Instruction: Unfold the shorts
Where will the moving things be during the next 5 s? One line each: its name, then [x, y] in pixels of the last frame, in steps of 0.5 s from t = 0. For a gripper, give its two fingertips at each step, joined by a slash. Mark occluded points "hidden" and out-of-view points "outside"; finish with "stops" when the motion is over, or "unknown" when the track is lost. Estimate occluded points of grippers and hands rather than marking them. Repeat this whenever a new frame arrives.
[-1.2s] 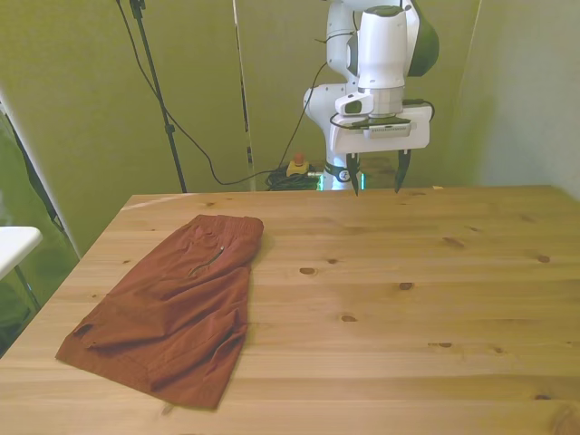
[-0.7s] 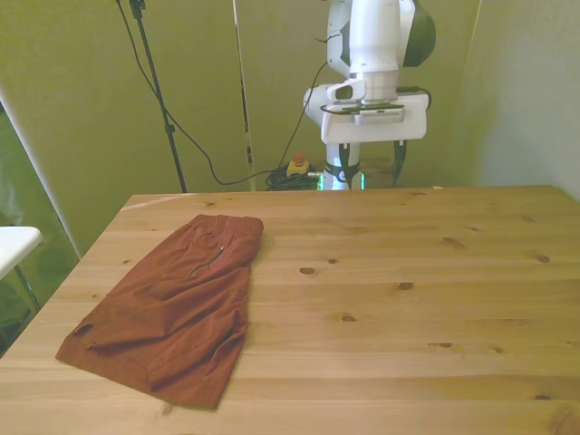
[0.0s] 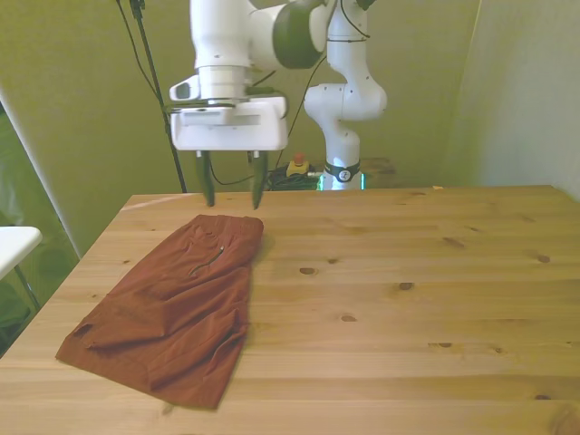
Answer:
rust-red shorts: [176, 314] [176, 314] [176, 314] [176, 314] [176, 314] [176, 314] [175, 313] [173, 314] [210, 322] [250, 326] [264, 326]
gripper: [209, 204]/[248, 207] [131, 242]/[158, 248] [111, 276]/[131, 287] [121, 307]/[140, 319] [125, 312]/[139, 321] [128, 315]/[135, 318] [127, 311]/[127, 311] [153, 273]/[153, 273] [340, 286]/[340, 286] [407, 272]/[407, 272] [407, 252]/[413, 253]

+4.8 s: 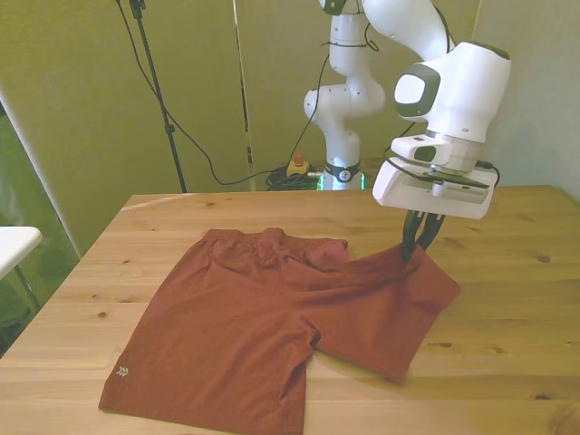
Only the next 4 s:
rust-red shorts: [264, 325] [265, 327] [265, 327] [265, 327] [265, 327] [265, 327] [265, 326] [272, 320] [292, 304]
gripper: [410, 257]/[410, 257] [391, 224]/[408, 227] [333, 208]/[368, 217] [312, 225]/[350, 238] [312, 237]/[350, 250] [314, 241]/[339, 250] [325, 246]/[335, 249] [342, 229]/[342, 229] [342, 212]/[342, 212]

